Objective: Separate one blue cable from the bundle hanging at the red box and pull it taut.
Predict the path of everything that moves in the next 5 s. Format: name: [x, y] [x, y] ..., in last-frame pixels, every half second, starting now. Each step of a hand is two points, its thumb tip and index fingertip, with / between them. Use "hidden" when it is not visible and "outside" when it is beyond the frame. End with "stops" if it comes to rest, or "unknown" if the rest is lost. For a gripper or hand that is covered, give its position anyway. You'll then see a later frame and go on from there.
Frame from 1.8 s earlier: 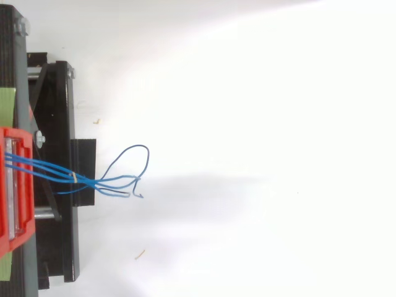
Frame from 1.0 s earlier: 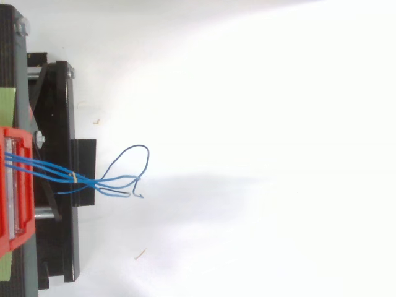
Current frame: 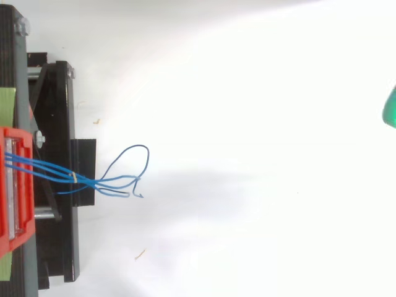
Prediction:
robot hand with glowing fingertips: [395, 174]/[394, 123] [341, 179]/[315, 129] [287, 184]/[236, 136] [242, 195]/[176, 153] [200, 202]/[142, 167] [174, 193]/[117, 164] [163, 190]/[107, 165] [155, 188]/[100, 168] [149, 188]/[94, 170] [149, 191]/[87, 174] [148, 193]/[84, 176]

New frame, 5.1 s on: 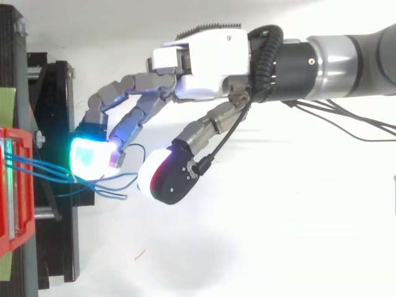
blue cable: [88, 177] [88, 177] [88, 177] [88, 177] [88, 175] [87, 174] [87, 175] [88, 176] [89, 175] [93, 172] [96, 171]
blue cable: [72, 179] [72, 179] [72, 179] [72, 178] [72, 176] [72, 175] [72, 176] [72, 177] [73, 175] [74, 170] [76, 168]
robot hand with glowing fingertips: [148, 194]/[85, 176] [145, 194]/[82, 178] [142, 215]/[77, 200] [131, 215]/[72, 208] [130, 214]/[69, 207] [122, 191]/[71, 198] [118, 190]/[73, 199] [117, 196]/[76, 203] [114, 197]/[80, 203] [116, 201]/[82, 199] [118, 205]/[85, 199]

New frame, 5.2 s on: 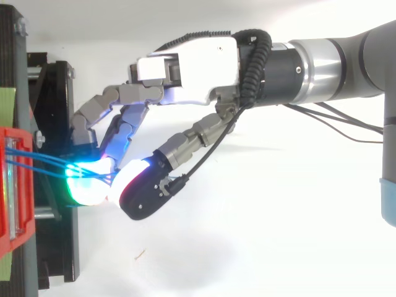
blue cable: [82, 176] [81, 179] [81, 183] [79, 192] [77, 204] [78, 203] [78, 206] [78, 206] [78, 208] [76, 212] [76, 212]
robot hand with glowing fingertips: [118, 207]/[87, 200] [126, 208]/[92, 203] [120, 202]/[94, 204] [128, 212]/[94, 203] [127, 211]/[94, 203] [115, 186]/[95, 200] [122, 202]/[95, 199] [117, 194]/[98, 199] [114, 192]/[98, 200] [125, 209]/[97, 200] [119, 205]/[99, 201]

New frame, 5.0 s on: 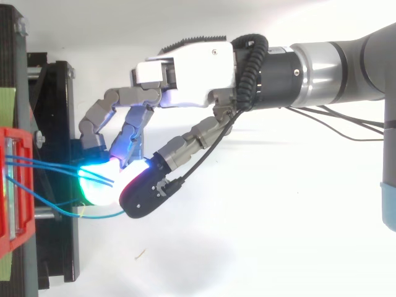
blue cable: [93, 173] [98, 168] [100, 172] [103, 176] [105, 179] [102, 179] [101, 177] [100, 178] [99, 177] [100, 173] [101, 170]
blue cable: [78, 175] [80, 172] [80, 178] [81, 184] [82, 190] [83, 192] [82, 189] [82, 189] [82, 189] [82, 185] [82, 181]
blue cable: [76, 212] [77, 211] [73, 222] [69, 233] [63, 244] [54, 253] [57, 251] stops
robot hand with glowing fingertips: [119, 205]/[99, 201] [132, 192]/[108, 195] [132, 195]/[113, 198] [131, 198]/[118, 201] [134, 204]/[121, 204] [147, 215]/[119, 203] [143, 215]/[117, 203] [145, 221]/[116, 206] [142, 220]/[114, 207] [139, 214]/[113, 204] [136, 208]/[112, 200]

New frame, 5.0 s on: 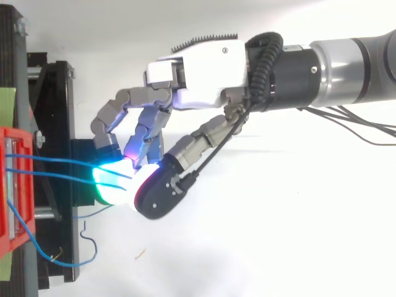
blue cable: [82, 181] [82, 183] [81, 186] [81, 181] [82, 184] [82, 187] [81, 190] stops
robot hand with glowing fingertips: [136, 208]/[112, 200] [124, 202]/[113, 202] [145, 220]/[110, 202] [118, 191]/[104, 197] [119, 195]/[109, 202] [122, 205]/[113, 205] [137, 218]/[115, 206] [144, 223]/[119, 206] [154, 231]/[118, 206] [114, 186]/[111, 202] [125, 201]/[110, 200]

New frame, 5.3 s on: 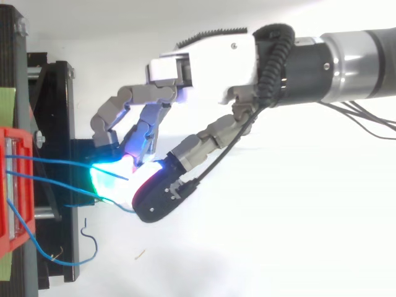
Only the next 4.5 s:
blue cable: [100, 170] [103, 166] [103, 163] [102, 155] [102, 150] [102, 146] [103, 148] [110, 156] [122, 161] [126, 162]
blue cable: [80, 191] [75, 180] [75, 179] [75, 178] [76, 177] [76, 176] [77, 178] [76, 182] stops
robot hand with glowing fingertips: [132, 210]/[110, 199] [147, 204]/[125, 194] [144, 196]/[126, 190] [134, 179]/[122, 180] [131, 169]/[122, 174] [131, 162]/[123, 171] [133, 162]/[127, 172] [144, 170]/[136, 178] [144, 174]/[134, 181] [144, 174]/[134, 181]

